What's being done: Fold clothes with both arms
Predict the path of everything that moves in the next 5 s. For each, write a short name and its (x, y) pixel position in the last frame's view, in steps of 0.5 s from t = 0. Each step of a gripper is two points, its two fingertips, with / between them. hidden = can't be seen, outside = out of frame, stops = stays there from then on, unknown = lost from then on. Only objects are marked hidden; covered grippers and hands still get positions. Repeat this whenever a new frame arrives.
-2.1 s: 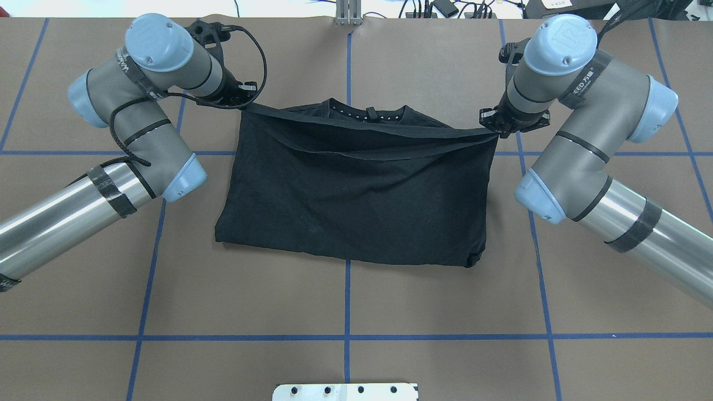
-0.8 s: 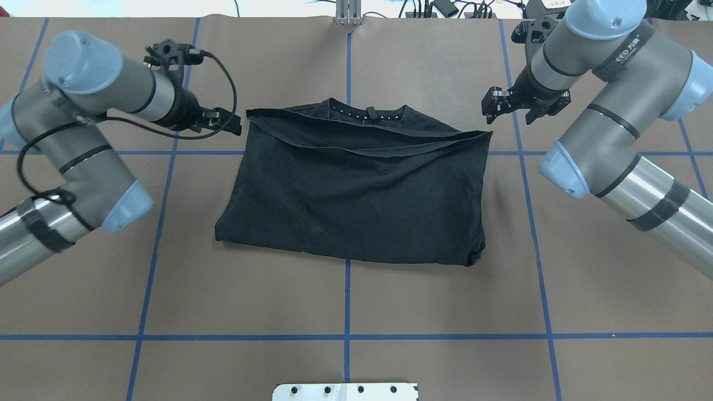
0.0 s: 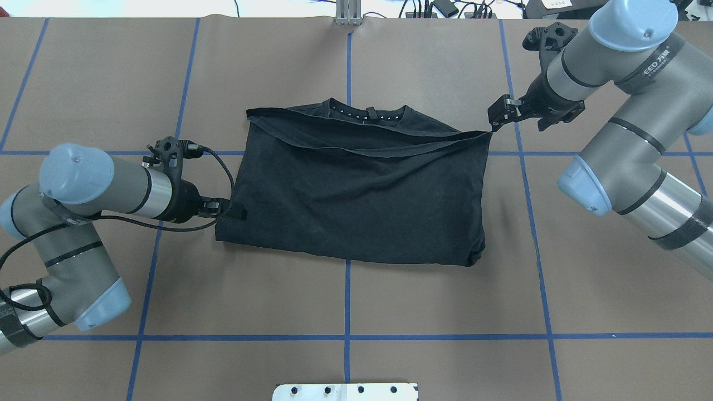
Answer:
black T-shirt: (358, 186) (358, 186) (358, 186) (358, 186) (349, 183) (325, 177) (303, 166) (288, 154) (283, 150) (277, 146) (277, 146)
robot's left gripper: (212, 213)/(246, 215) (213, 222)/(245, 224) (223, 224)/(242, 225) (231, 225)/(237, 225) (230, 221)/(231, 222) (194, 178)/(195, 179) (183, 115)/(184, 115) (181, 75)/(182, 75) (165, 56)/(185, 65) (143, 63)/(174, 78) (139, 67)/(170, 81)
robot's right gripper: (495, 128)/(537, 127) (495, 128)/(537, 127) (495, 128)/(538, 127) (496, 129)/(538, 128) (493, 132)/(536, 131) (490, 134)/(532, 133) (487, 135)/(529, 134) (483, 137)/(525, 136) (451, 147)/(493, 145) (381, 132)/(420, 136) (359, 133)/(396, 138)

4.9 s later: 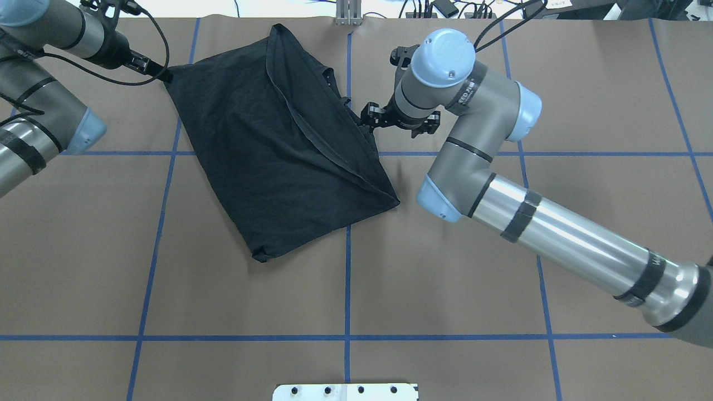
black T-shirt: (277, 146) (277, 146) (277, 146) (277, 146) (277, 146) (277, 146) (277, 146) (281, 156) (294, 177) (306, 192) (308, 195)
robot's right gripper: (361, 131)/(398, 135) (359, 140)/(391, 143) (361, 146)/(388, 149) (362, 149)/(386, 152) (363, 151)/(384, 153) (363, 152)/(378, 153) (364, 151)/(365, 151) (365, 172)/(366, 172) (378, 219)/(379, 219) (380, 242)/(382, 242) (365, 241)/(396, 241)

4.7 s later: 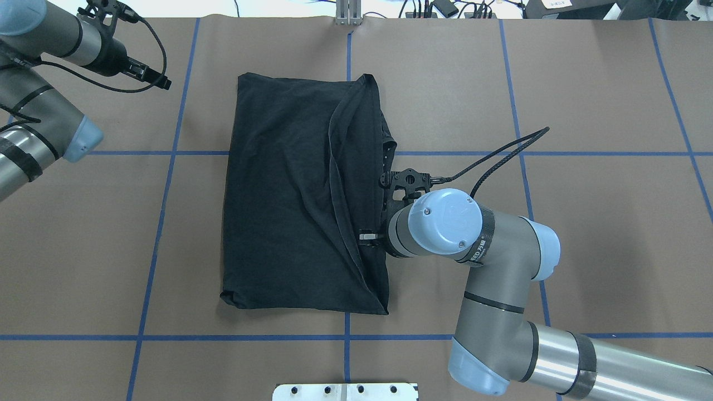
black T-shirt: (308, 195) (308, 195) (308, 195) (308, 195) (308, 195) (308, 195) (308, 195) (311, 197) (314, 199) (320, 205) (320, 205)
robot's right gripper: (374, 241)/(391, 241) (354, 251)/(396, 248) (364, 277)/(391, 265) (364, 288)/(379, 279) (362, 291)/(374, 284) (367, 287)/(373, 284) (369, 284)/(370, 284) (378, 284)/(378, 284) (404, 297)/(404, 297) (397, 311)/(417, 303) (385, 292)/(429, 281)

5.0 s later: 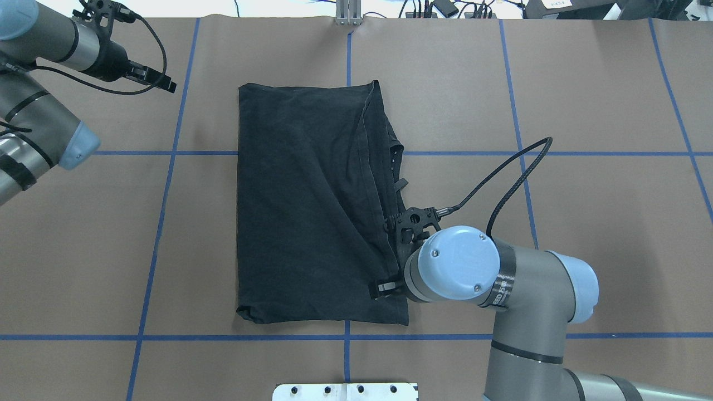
robot's left gripper: (144, 81)/(175, 91) (163, 151)/(194, 153) (203, 236)/(235, 229) (225, 299)/(258, 288) (234, 308)/(261, 300) (245, 307)/(262, 302) (252, 306)/(258, 304) stops
robot's right gripper: (385, 290)/(430, 280) (390, 266)/(436, 267) (397, 259)/(443, 264) (412, 254)/(456, 259) (413, 253)/(456, 258) (412, 253)/(456, 258) (412, 254)/(455, 259) (396, 246)/(438, 253) (382, 253)/(423, 260) (383, 262)/(421, 267) (390, 264)/(410, 267)

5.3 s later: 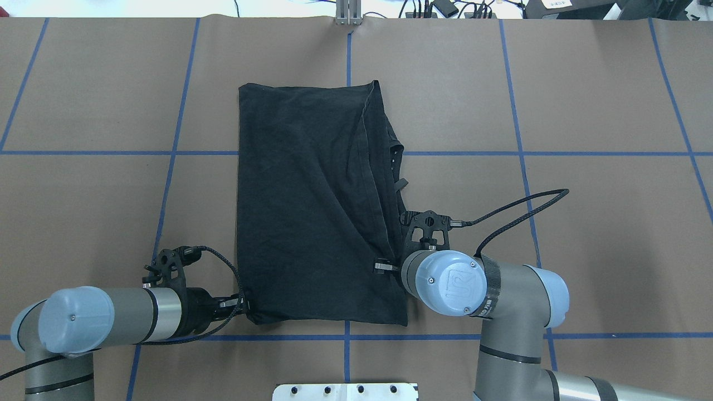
black T-shirt: (320, 205) (320, 205) (320, 205) (320, 205) (320, 205) (320, 205) (322, 212) (337, 258) (341, 248) (346, 238) (348, 220)
robot's left gripper: (254, 306)/(255, 305) (254, 306)/(255, 305) (254, 306)/(255, 306) (254, 306)/(255, 306) (254, 306)/(255, 306) (254, 306)/(256, 306) (257, 309)/(258, 309) (247, 349)/(248, 349) (243, 353)/(244, 352) (254, 296)/(255, 295) (267, 240)/(268, 240)
robot's right gripper: (391, 265)/(410, 267) (391, 265)/(410, 268) (392, 266)/(408, 268) (392, 267)/(408, 269) (397, 268)/(402, 269) (398, 267)/(398, 267) (397, 278)/(398, 278) (412, 327)/(413, 327) (431, 321)/(432, 321) (441, 290)/(441, 290) (430, 249)/(430, 249)

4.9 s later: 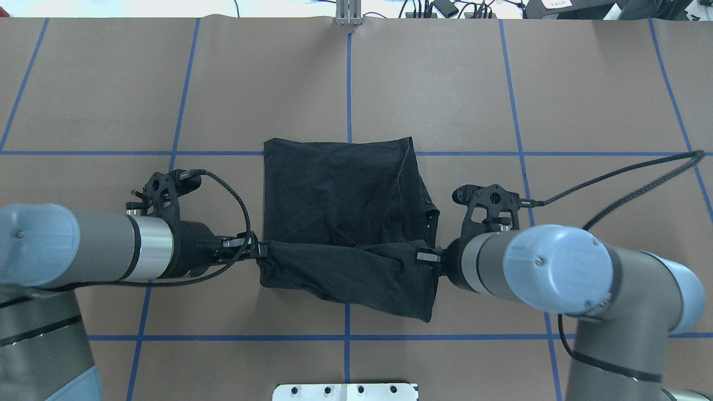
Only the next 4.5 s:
black T-shirt: (349, 223) (347, 209) (348, 203) (346, 193) (345, 186) (345, 178) stops
robot's left gripper: (265, 251)/(267, 251) (264, 204)/(265, 204) (263, 175)/(265, 174) (271, 159)/(272, 159) (267, 139)/(269, 139) (253, 120)/(277, 116) (224, 118)/(260, 117) (215, 121)/(251, 123) stops
robot's right gripper: (435, 260)/(435, 260) (419, 211)/(419, 211) (418, 177)/(418, 177) (410, 164)/(410, 164) (419, 157)/(419, 157) (407, 136)/(430, 140) (367, 147)/(411, 155) (330, 190)/(366, 195) (328, 189)/(329, 189) (333, 184)/(333, 184)

